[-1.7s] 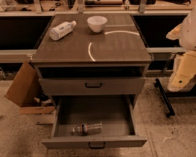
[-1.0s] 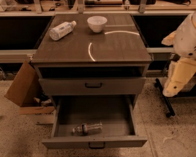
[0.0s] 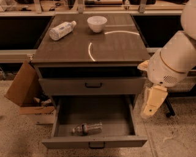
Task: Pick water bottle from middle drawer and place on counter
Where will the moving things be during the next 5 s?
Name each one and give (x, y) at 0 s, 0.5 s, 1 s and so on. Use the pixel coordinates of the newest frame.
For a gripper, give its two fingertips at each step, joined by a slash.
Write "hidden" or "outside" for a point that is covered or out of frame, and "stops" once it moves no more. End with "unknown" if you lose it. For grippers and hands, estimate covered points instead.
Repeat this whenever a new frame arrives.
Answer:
white robot gripper with yellow fingers: (138, 67)/(145, 117) (127, 79)/(136, 127) (118, 89)/(129, 136) (111, 98)/(121, 142) (105, 104)/(113, 143) (100, 107)/(108, 144) (99, 106)/(106, 141) (97, 105)/(103, 136) (96, 104)/(101, 134) (95, 104)/(100, 132) (93, 105)/(98, 132)

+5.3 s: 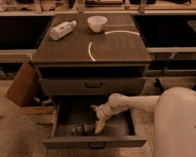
clear water bottle with dark label: (88, 128) (88, 128) (88, 128) (88, 128) (87, 125) (87, 125) (89, 126) (94, 121) (98, 118) (102, 113) (106, 108)
white robot gripper with yellow fingers: (91, 106)/(96, 134) (87, 107)/(93, 135) (86, 108)/(92, 135) (84, 111)/(90, 135) (83, 118)/(86, 131) (83, 119)/(86, 130) (85, 120)/(87, 130) (90, 116)/(93, 127) (94, 112)/(97, 123) (98, 108)/(101, 119) (101, 102)/(104, 114)

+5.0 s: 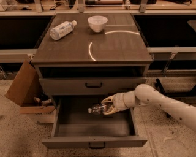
clear water bottle with dark label: (106, 108) (113, 101) (116, 98) (121, 94) (129, 85) (133, 80) (134, 75) (131, 61) (129, 47) (122, 44) (115, 42)
white robot gripper with yellow fingers: (101, 102)/(104, 114) (109, 95)/(112, 107) (112, 93)/(115, 105) (118, 88)/(120, 101) (127, 78)/(130, 92) (131, 73)/(134, 88) (131, 67)/(134, 83) (129, 53)/(131, 68) (127, 39)/(129, 54) (119, 36)/(121, 50) (111, 34)/(112, 47)

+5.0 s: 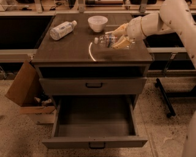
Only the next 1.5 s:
clear water bottle with dark label: (115, 42) (112, 42) (111, 40) (111, 41)
white robot gripper with yellow fingers: (111, 34)/(112, 47) (109, 34)/(109, 46) (108, 32)/(108, 44) (111, 25)/(110, 52)

